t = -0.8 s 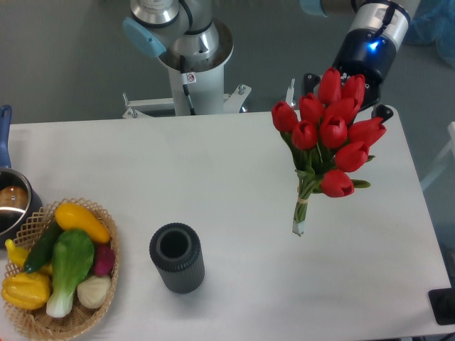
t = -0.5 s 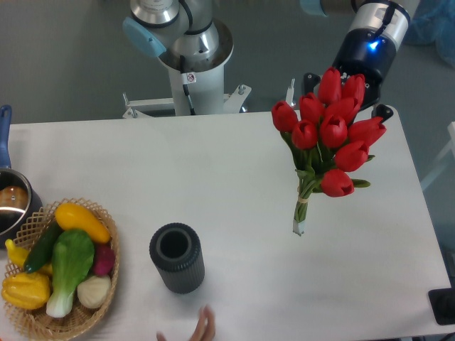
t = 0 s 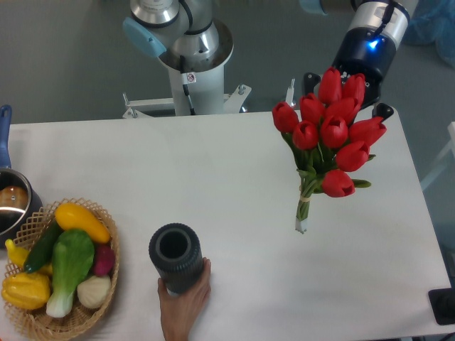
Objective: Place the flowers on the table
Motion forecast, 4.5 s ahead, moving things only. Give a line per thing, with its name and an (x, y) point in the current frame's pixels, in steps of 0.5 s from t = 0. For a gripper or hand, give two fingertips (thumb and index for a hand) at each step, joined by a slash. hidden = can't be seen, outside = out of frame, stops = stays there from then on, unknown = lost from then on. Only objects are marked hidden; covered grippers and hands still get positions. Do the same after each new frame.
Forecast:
red tulip bouquet: (329, 141) (348, 151) (348, 185) (321, 220) (298, 237) (286, 245) (281, 246) stops
dark ribbed cylindrical vase: (176, 258) (171, 269) stops
human hand: (161, 280)/(206, 259) (155, 318)/(198, 289) outside outside outside outside outside outside outside outside
gripper: (329, 158)/(309, 148) (349, 161)/(329, 155) (365, 171)/(347, 169) (336, 208)/(320, 204) (313, 225)/(300, 219) (293, 234)/(281, 227) (300, 237)/(278, 225) (333, 232)/(292, 216) (364, 206)/(319, 191) (370, 174)/(332, 152)

